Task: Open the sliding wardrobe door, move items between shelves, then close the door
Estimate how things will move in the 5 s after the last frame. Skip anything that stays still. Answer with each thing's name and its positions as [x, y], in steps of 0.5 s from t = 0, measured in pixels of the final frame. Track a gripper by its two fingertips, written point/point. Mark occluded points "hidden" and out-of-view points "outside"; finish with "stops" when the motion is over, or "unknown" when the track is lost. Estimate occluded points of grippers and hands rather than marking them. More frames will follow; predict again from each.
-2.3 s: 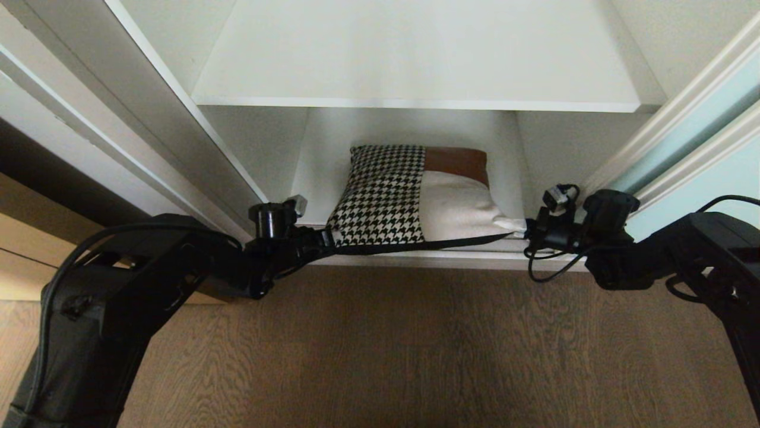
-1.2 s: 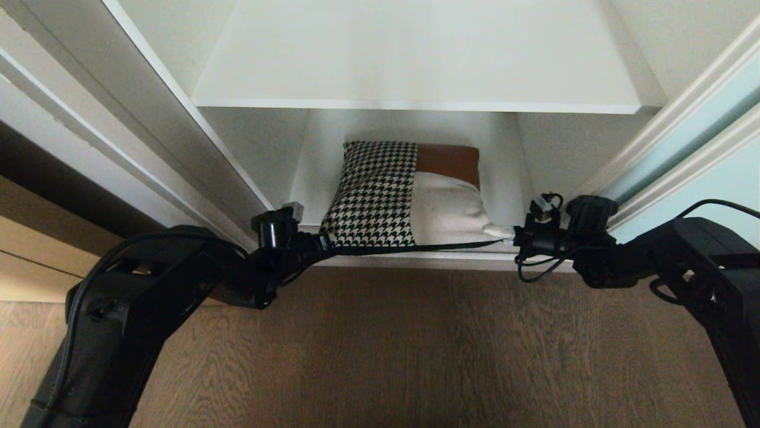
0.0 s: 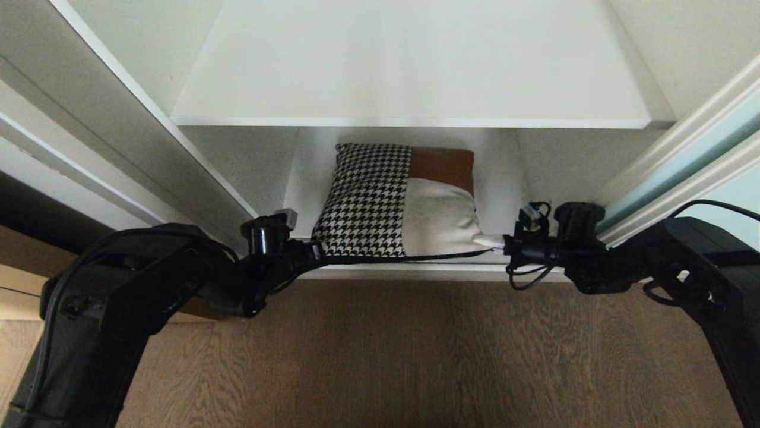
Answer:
houndstooth patchwork cushion: [401, 201] [398, 203] [394, 205] stops
light blue sliding wardrobe door: [708, 219] [708, 219] [708, 220] [708, 225] [709, 239] [712, 255] stops
robot's left gripper: [317, 242]/[318, 242] [311, 240]/[312, 240] [302, 238]/[303, 237] [302, 237]/[303, 237] [302, 241]/[303, 241] [302, 241]/[303, 241] [302, 244]/[303, 243] [299, 236]/[309, 234] [296, 248]/[321, 243] [299, 250]/[331, 247] [283, 261]/[320, 255]
robot's right gripper: [485, 232]/[485, 234] [477, 234]/[477, 235] [464, 242]/[464, 244] [459, 246]/[460, 247] [455, 250]/[455, 251] [456, 249]/[456, 250] [462, 240]/[462, 241] [469, 237]/[469, 238] [469, 236]/[470, 242] [471, 231]/[474, 249] [476, 238]/[484, 269]

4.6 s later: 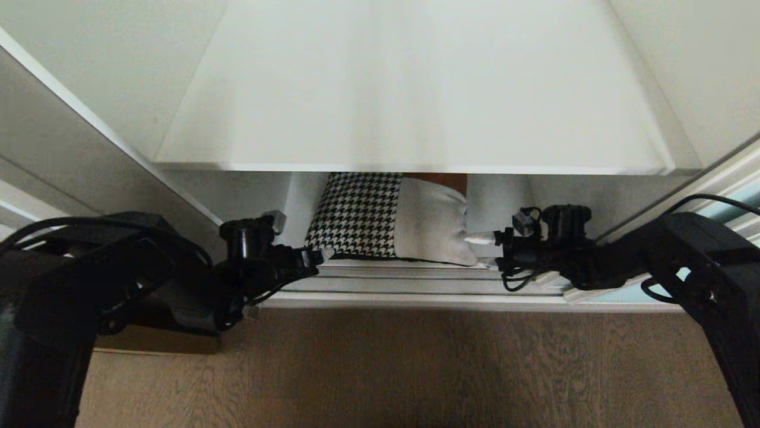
houndstooth patchwork cushion: [392, 209] [392, 209] [392, 209] [392, 209] [392, 185] [392, 177] [391, 172] stops
light blue sliding wardrobe door: [712, 258] [712, 258] [712, 258] [712, 258] [704, 227] [701, 216] [698, 209] [696, 203] stops
robot's left gripper: [298, 251]/[330, 248] [278, 264]/[316, 258] [255, 275]/[274, 270] [253, 290]/[254, 289] [253, 296]/[254, 296] [239, 297]/[240, 297] [156, 291]/[157, 291] [9, 328]/[11, 327] outside outside outside
robot's right gripper: [472, 232]/[477, 253] [478, 244]/[486, 274] [495, 293]/[496, 295] [503, 299]/[503, 300] [515, 307]/[516, 308] [530, 317]/[530, 317] [568, 359]/[569, 359] [634, 394]/[634, 394] outside outside outside

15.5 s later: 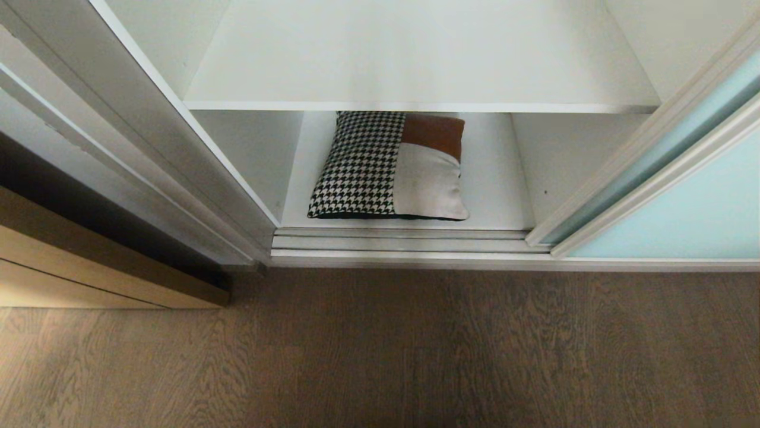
light blue sliding wardrobe door: [696, 202] [691, 197] [681, 180] [665, 160] [647, 145] [642, 143] [636, 140] stops
robot's right gripper: outside outside outside outside [730, 55]/[730, 56] [734, 95]/[734, 97] [647, 27]/[648, 29] outside [605, 4]/[606, 6] [641, 4]/[641, 6] outside

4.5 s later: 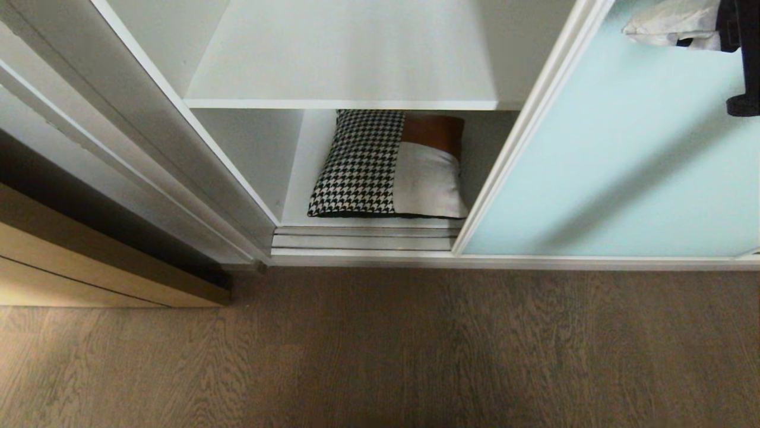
light blue sliding wardrobe door: [635, 139] [636, 139] [625, 137] [608, 133] [591, 129] [565, 126] [539, 123] [520, 121] [509, 120] stops
robot's right gripper: [644, 3]/[645, 5] outside/[640, 2] [610, 19]/[611, 21] [572, 2]/[573, 4] [466, 14]/[467, 16] [512, 32]/[514, 34] outside outside stops

